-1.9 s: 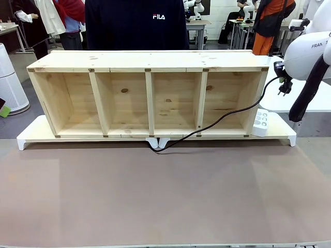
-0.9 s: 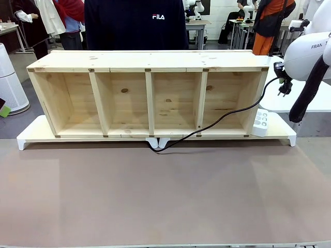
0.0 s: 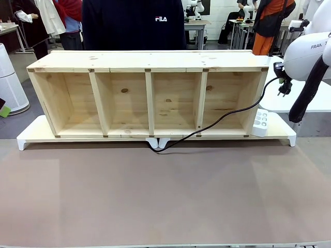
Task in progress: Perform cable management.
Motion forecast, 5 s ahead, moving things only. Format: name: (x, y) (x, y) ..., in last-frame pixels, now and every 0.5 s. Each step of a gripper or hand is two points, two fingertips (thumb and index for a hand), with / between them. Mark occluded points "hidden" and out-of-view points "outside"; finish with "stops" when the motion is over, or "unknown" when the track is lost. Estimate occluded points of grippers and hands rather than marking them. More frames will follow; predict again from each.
black power cable with plug: (222, 117) (222, 117) (222, 117) (222, 117) (222, 117) (223, 117) (224, 118) (227, 125) (225, 130) (225, 136) (227, 125)
human hand: outside outside outside (295, 86)/(288, 98) (294, 89)/(287, 98) (293, 89)/(286, 97) (295, 86)/(288, 96) (300, 88)/(294, 101) (279, 86)/(285, 95) (272, 91)/(277, 94) (288, 91)/(294, 90)
robot's right gripper: (286, 82)/(281, 82) (286, 82)/(281, 82) (286, 82)/(281, 82) (286, 82)/(281, 82) (286, 82)/(281, 82) (286, 82)/(281, 82) (292, 82)/(277, 82) (299, 82)/(273, 81) stops

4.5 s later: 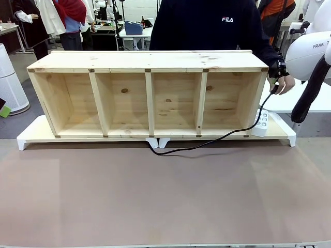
black power cable with plug: (225, 136) (227, 125) (232, 129) (245, 137) (249, 153) (251, 165) (251, 166) (245, 168) (241, 168) stops
human hand: (272, 91)/(277, 94) (288, 91)/(294, 90) (299, 97)/(305, 94) (322, 101)/(326, 97) outside outside (283, 83)/(293, 82) (274, 88)/(279, 89) (266, 96)/(270, 97) (265, 103)/(270, 104) (263, 110)/(270, 111)

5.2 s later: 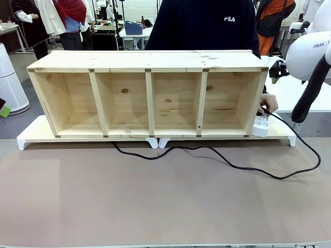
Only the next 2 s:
human hand: (263, 113)/(269, 113) (261, 108)/(268, 114) (261, 108)/(266, 111) (259, 107)/(264, 110) (258, 104)/(260, 106)

